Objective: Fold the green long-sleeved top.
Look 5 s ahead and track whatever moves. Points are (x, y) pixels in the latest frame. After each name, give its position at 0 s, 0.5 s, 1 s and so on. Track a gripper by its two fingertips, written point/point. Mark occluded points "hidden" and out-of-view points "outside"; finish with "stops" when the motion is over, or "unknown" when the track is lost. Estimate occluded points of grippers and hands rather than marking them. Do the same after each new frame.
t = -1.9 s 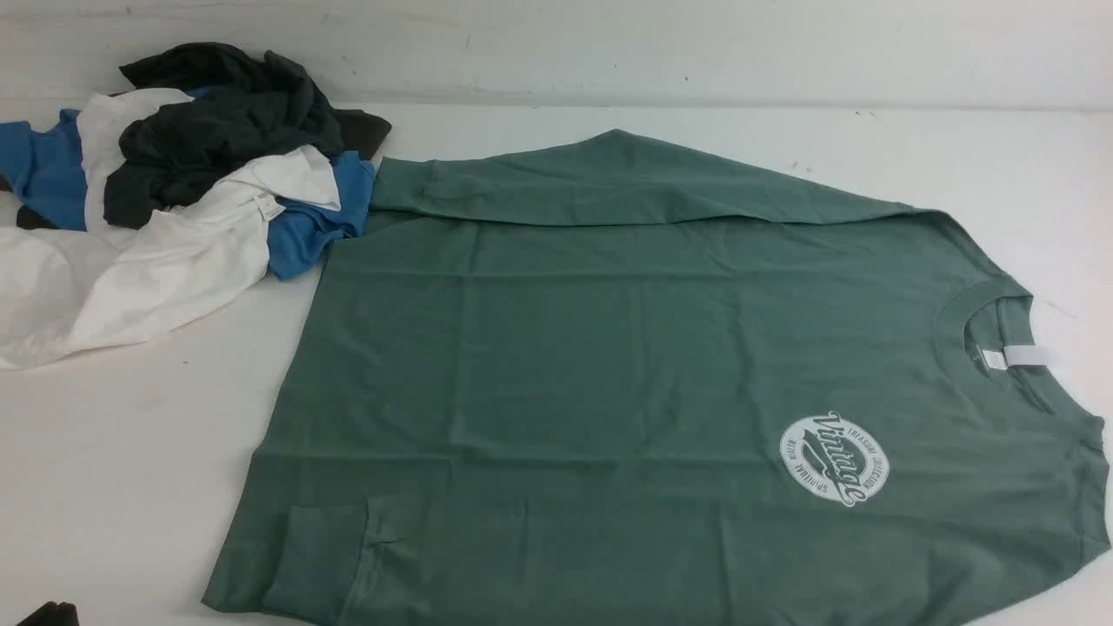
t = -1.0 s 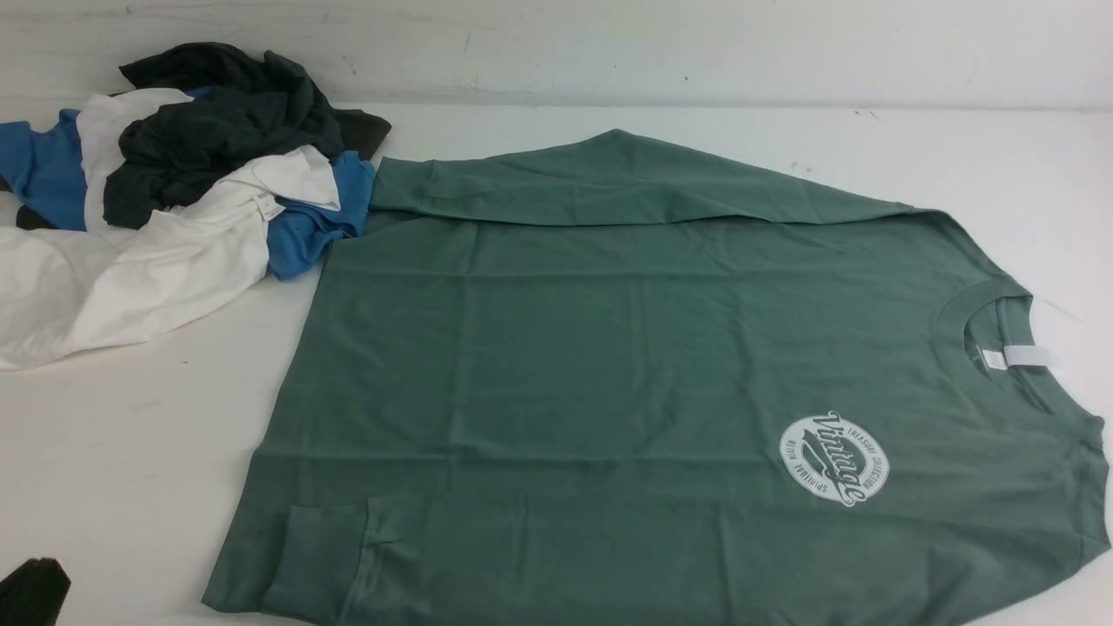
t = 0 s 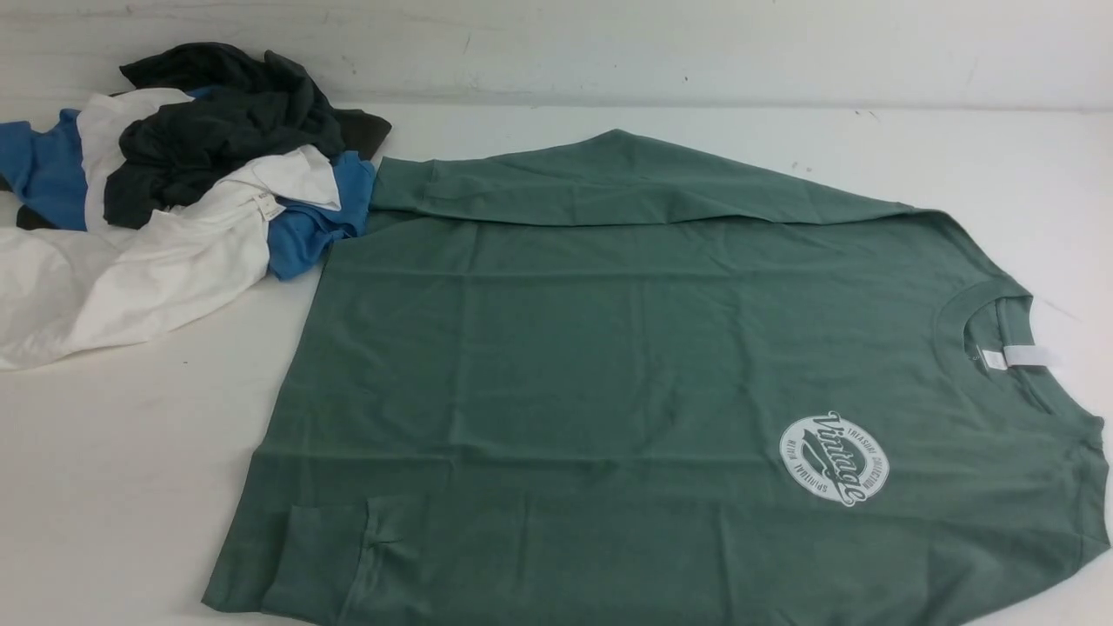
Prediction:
green long-sleeved top: (647, 403) (647, 403) (647, 403) (647, 403) (644, 405) (641, 402) (630, 390) stops
robot's left gripper: outside (175, 569)/(175, 569) (295, 496)/(295, 496) (271, 524)/(329, 541) (307, 536)/(326, 541) (282, 486)/(290, 488) (346, 196)/(353, 197) (365, 216)/(371, 218) (347, 232)/(365, 239) (334, 275)/(346, 279) (312, 452)/(313, 452)
robot's right gripper: outside outside outside outside outside outside outside outside (1067, 624)/(1067, 624) (1002, 515)/(1002, 515) (796, 466)/(797, 466)

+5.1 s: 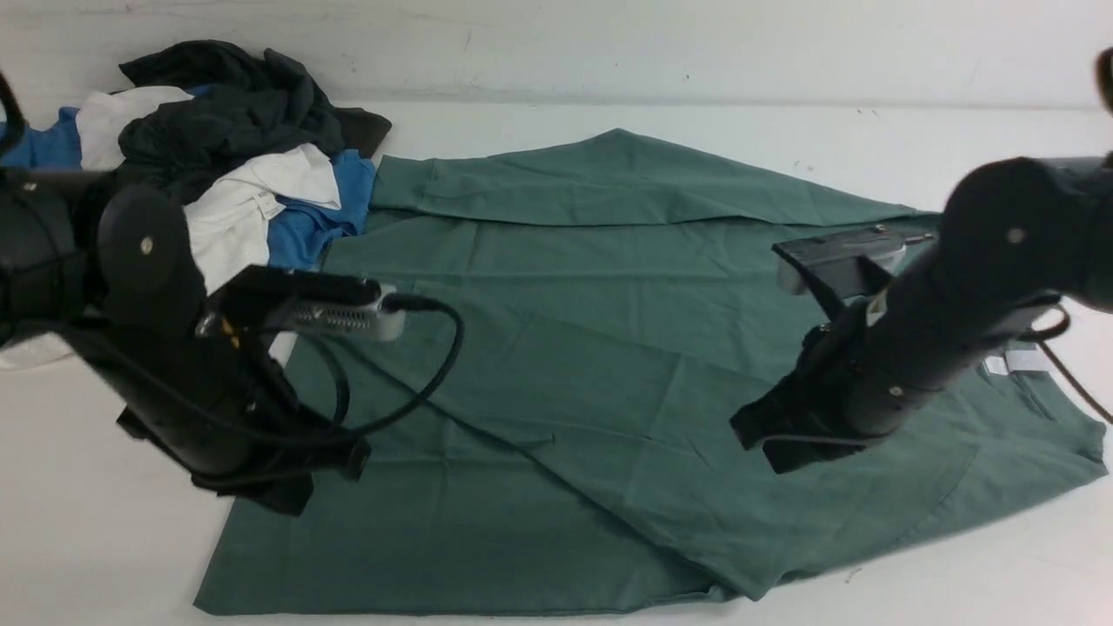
green long-sleeved top: (623, 384) (623, 384) (635, 398) (682, 459) (720, 508) (720, 508) (720, 508) (720, 508) (720, 512) (721, 522) (723, 531)
robot's left gripper: (302, 494)/(302, 494) (260, 537)/(260, 537) (211, 556)/(212, 557) (210, 555)/(210, 555) (306, 434)/(307, 434) (404, 278)/(422, 278) (420, 287)/(462, 290) (445, 287)/(460, 287) (431, 221)/(431, 221) (404, 250)/(404, 250) (334, 496)/(335, 496)
robot's right gripper: (780, 456)/(780, 455) (772, 505)/(773, 505) (825, 581)/(825, 581) outside outside outside outside outside outside outside outside

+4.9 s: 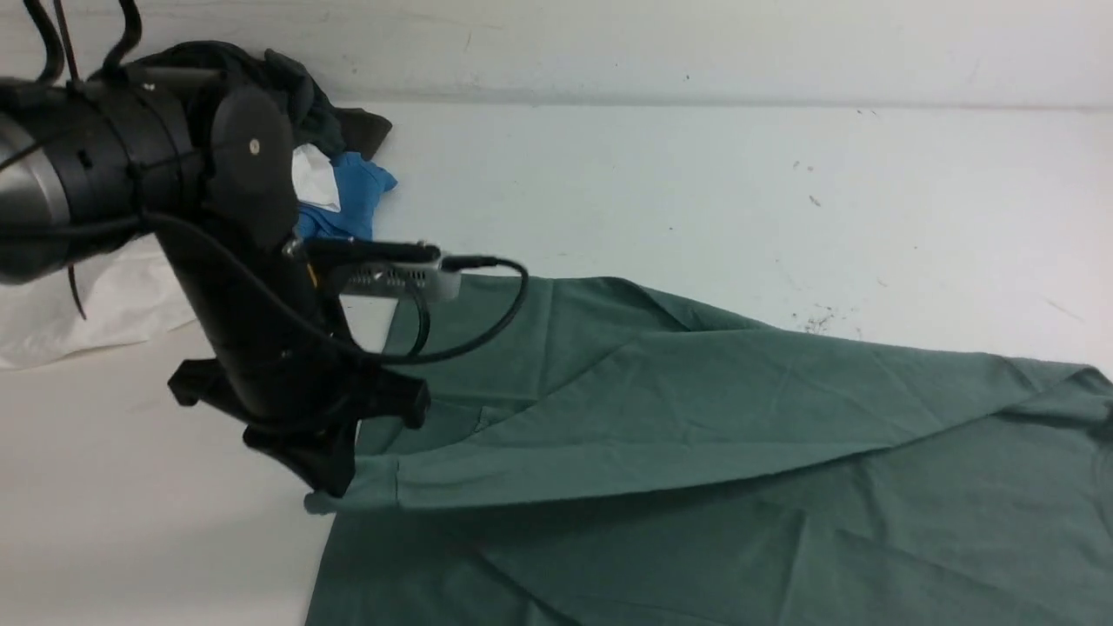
robot's left gripper: (340, 478)/(340, 478) (346, 510)/(346, 510) (321, 513)/(322, 513) (280, 468)/(323, 485) (448, 490)/(451, 491) (463, 521)/(463, 521) (464, 529)/(464, 530) (478, 551)/(479, 551) (471, 521)/(471, 521) outside outside
robot's right gripper: outside outside (1107, 523)/(1108, 523) (901, 331)/(901, 331) (756, 278)/(757, 277) (691, 353)/(691, 352) (724, 322)/(725, 322) (765, 285)/(766, 285) (815, 192)/(816, 192) (954, 391)/(955, 391) outside

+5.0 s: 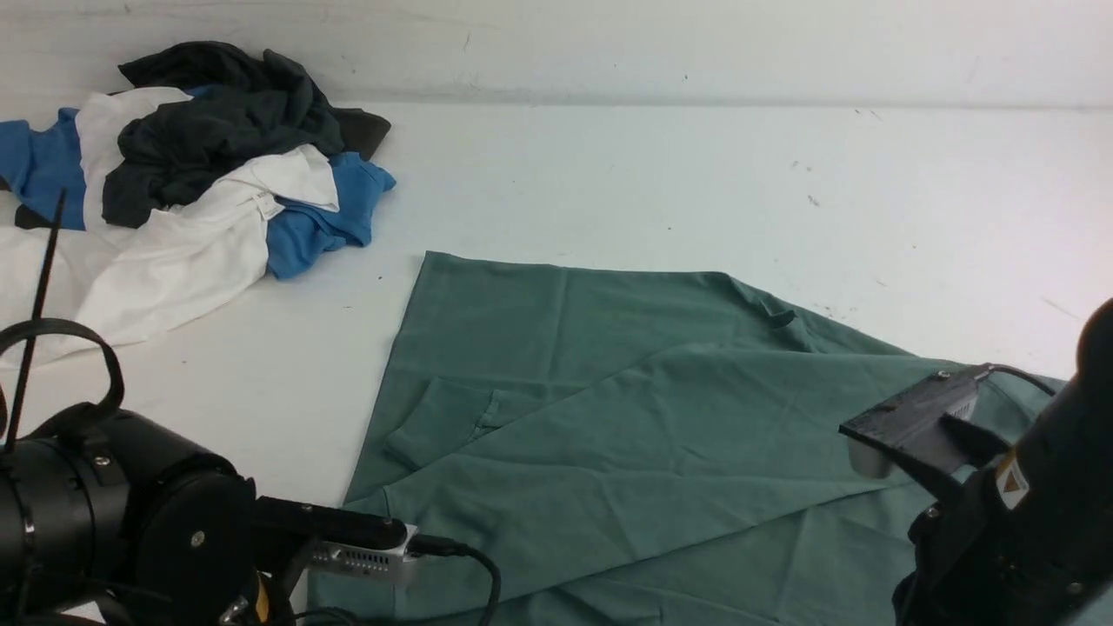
green long-sleeved top: (727, 529) (727, 529) (722, 529) (718, 530) (716, 530) (710, 502) (698, 395) (710, 386) (721, 377) stops
robot's left gripper: outside outside outside outside outside (252, 553)/(255, 553) (325, 163)/(327, 163) (368, 199)/(371, 199) (353, 193)/(387, 192) (499, 307)/(499, 307) (538, 215)/(538, 215)
robot's right gripper: outside outside outside outside outside outside (875, 295)/(878, 292) (792, 292)/(798, 290) (800, 271)/(851, 258) (860, 279)/(870, 276) (812, 287)/(812, 287)

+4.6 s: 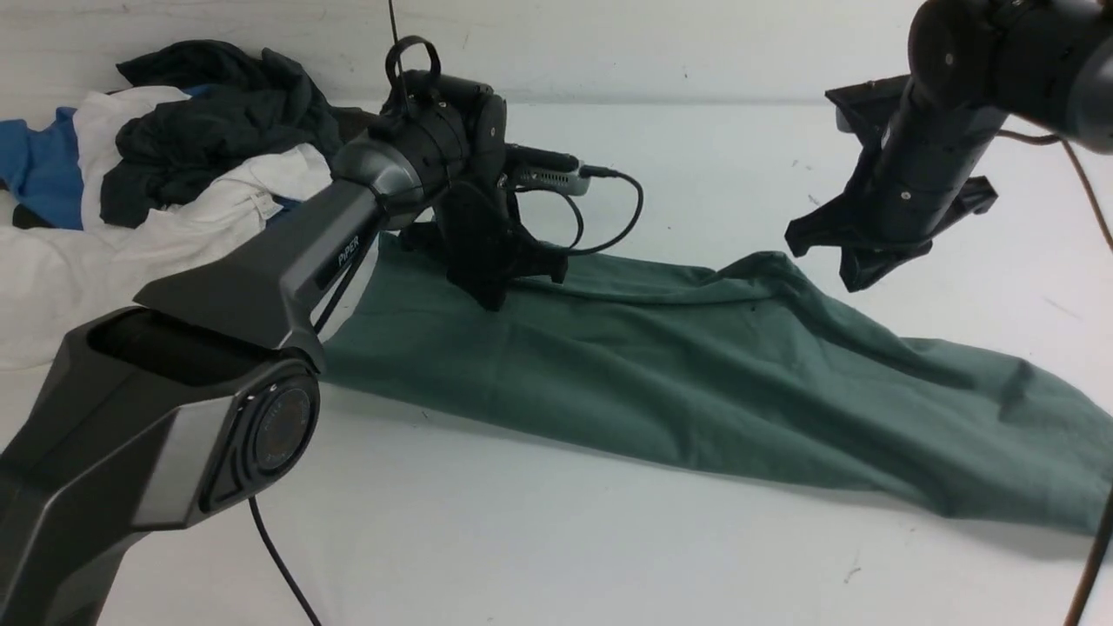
green long-sleeved top: (723, 376) (722, 374) (721, 373) (720, 372) (720, 372) (721, 372) (719, 362) (739, 350) (743, 352) (743, 359) (743, 365)
robot's left gripper: (499, 302)/(499, 303) (527, 225)/(527, 225) (325, 204)/(325, 204) (405, 207)/(442, 211) (393, 222)/(436, 229) (431, 225)/(433, 226) (444, 177)/(446, 178) (460, 156)/(463, 156) (440, 141)/(471, 149) (501, 189)/(503, 190) (502, 315)/(502, 315)
robot's right gripper: (852, 281)/(855, 280) (817, 295)/(817, 295) (864, 236)/(864, 236) (863, 238)/(864, 238) (862, 238)/(863, 238) (806, 263)/(834, 252) (795, 299)/(807, 294) (861, 268)/(864, 266) (865, 267)/(901, 256) (1011, 247)/(1037, 241) outside

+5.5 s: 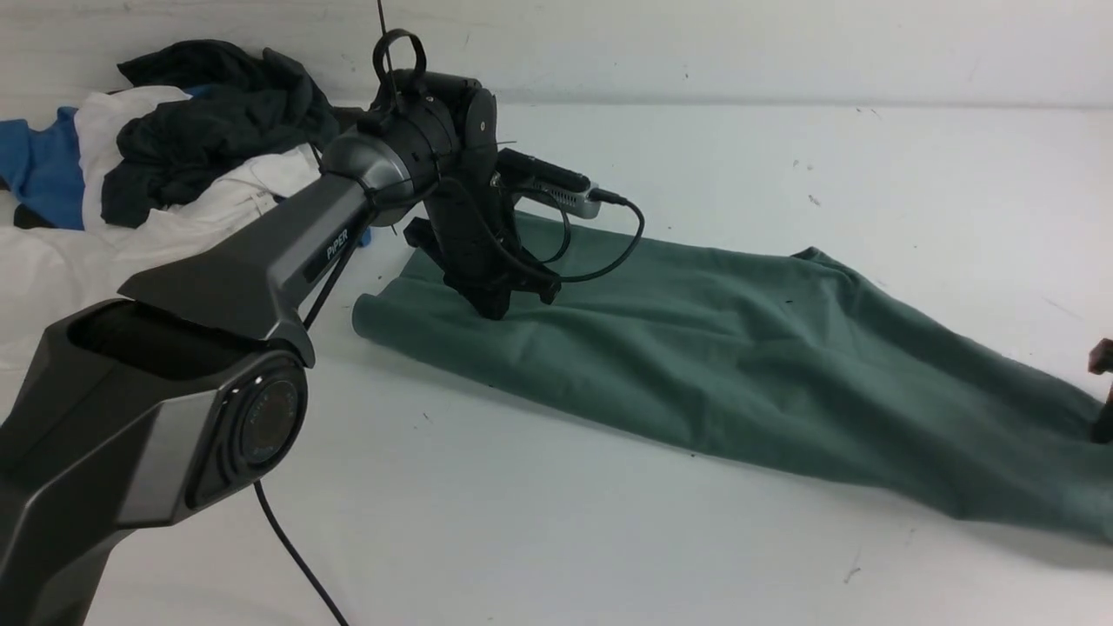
green long-sleeved top: (743, 365) (755, 363) (753, 379) (753, 379) (747, 378) (681, 395) (664, 401) (654, 403) (654, 403) (667, 404) (734, 409)
robot's left gripper: (497, 317)/(497, 317) (498, 317)/(498, 317) (498, 313)/(498, 313) (473, 272)/(474, 273) (427, 325)/(428, 325) (338, 416)/(338, 416) (296, 365)/(297, 365) (283, 489)/(284, 489) (250, 402)/(251, 403) (242, 393)/(243, 394) (233, 405)/(233, 405)
robot's right gripper: (1109, 440)/outside outside outside outside outside (1081, 508)/outside (1011, 438)/(1060, 443) (1055, 468)/(1093, 468) (1108, 434)/outside (1022, 471)/(1096, 483) outside

